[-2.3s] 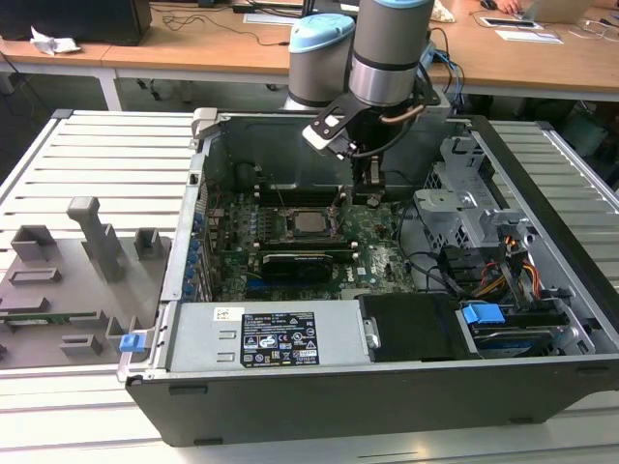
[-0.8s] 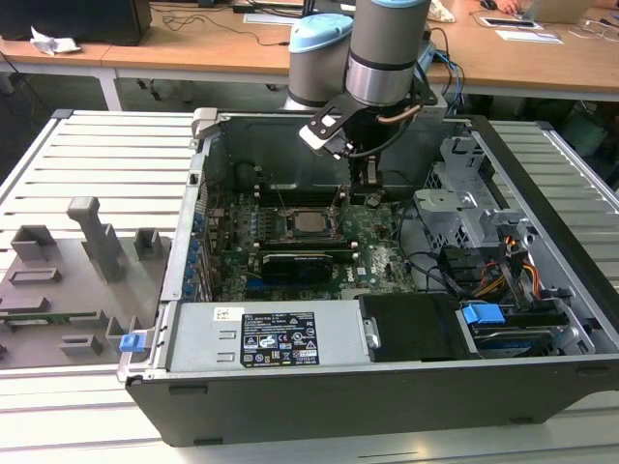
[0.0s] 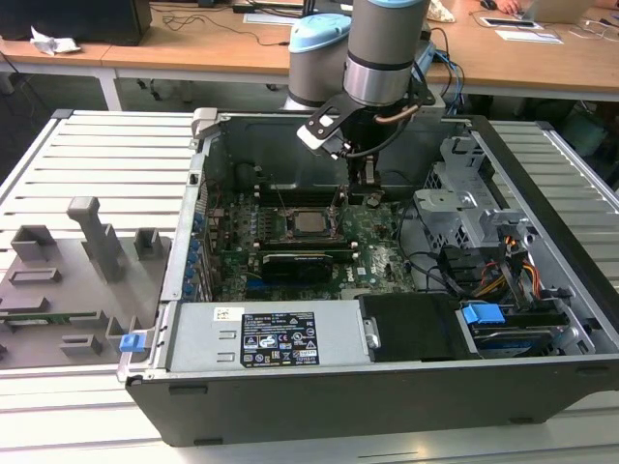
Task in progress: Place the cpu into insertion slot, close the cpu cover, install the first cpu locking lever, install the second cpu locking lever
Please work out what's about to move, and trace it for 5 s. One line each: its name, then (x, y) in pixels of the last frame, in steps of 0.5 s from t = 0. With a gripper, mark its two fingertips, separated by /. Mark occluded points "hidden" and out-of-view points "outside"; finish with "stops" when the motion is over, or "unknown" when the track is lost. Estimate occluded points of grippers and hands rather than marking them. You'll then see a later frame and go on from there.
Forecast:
metal CPU socket cover: (335, 212) (334, 211) (334, 211) (334, 211) (333, 211) (333, 211) (332, 210) (331, 210) (318, 218) (311, 221) (311, 221)
gripper: (353, 212)/(353, 212) (352, 212)/(352, 212) (352, 212)/(352, 212) (351, 212)/(351, 212) (350, 212)/(350, 212) (348, 212)/(348, 212) (347, 212)/(346, 212) (345, 212)/(345, 212) (344, 212)/(344, 212) (341, 212)/(341, 212) (338, 213)/(338, 212)

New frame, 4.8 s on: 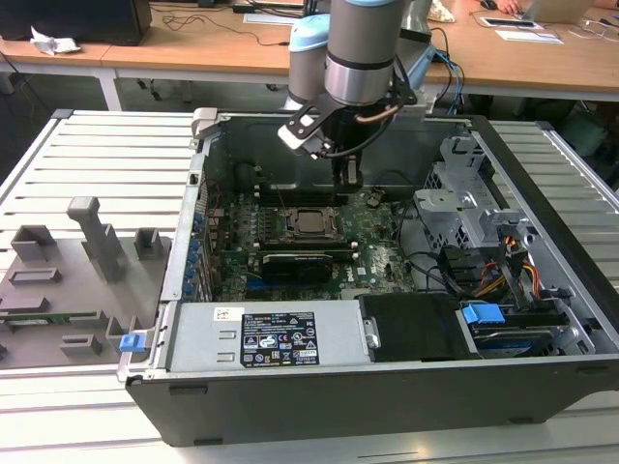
metal CPU locking lever: (336, 218) (335, 218) (334, 218) (333, 218) (332, 218) (331, 219) (330, 219) (327, 221) (324, 222) (321, 225) (318, 227)
gripper: (339, 213)/(338, 212) (337, 213)/(337, 213) (336, 213)/(336, 213) (335, 213)/(335, 213) (333, 214)/(333, 214) (331, 215)/(331, 215) (327, 216)/(327, 216) (320, 219)/(320, 219) (312, 223)/(312, 223) (305, 226)/(305, 226) (299, 230)/(299, 230)

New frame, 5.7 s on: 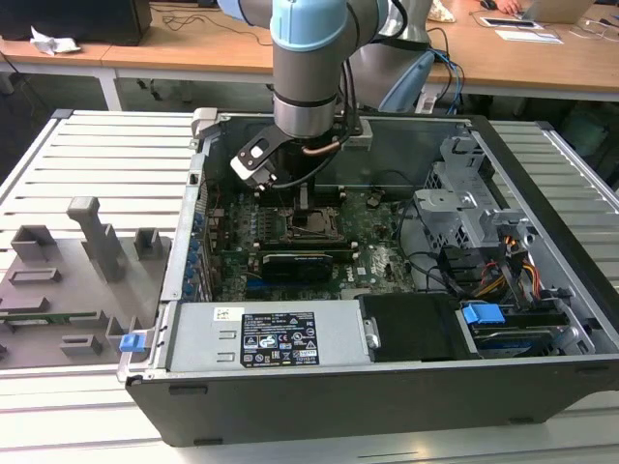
gripper: (299, 233)/(299, 233) (299, 229)/(299, 229) (305, 229)/(305, 229) (309, 229)/(309, 229) stops

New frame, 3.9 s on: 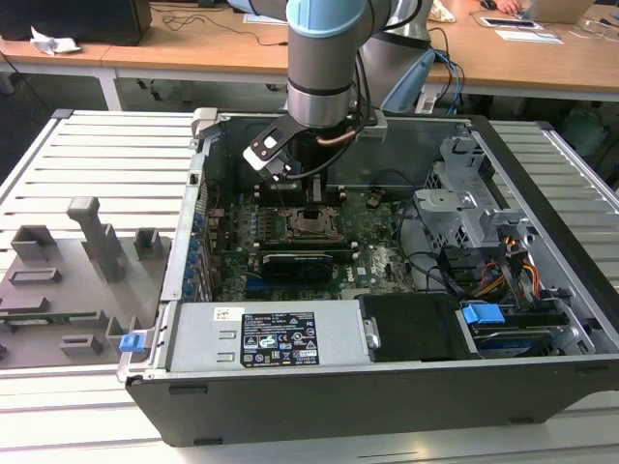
gripper: (310, 226)/(310, 226) (310, 226)/(310, 225) (310, 225)/(310, 225) (310, 224)/(310, 223) (310, 223)/(310, 223) (310, 222)/(310, 222) (310, 221)/(310, 221) (310, 219)/(310, 219) (311, 217)/(311, 217) (311, 214)/(311, 214) (311, 209)/(311, 209)

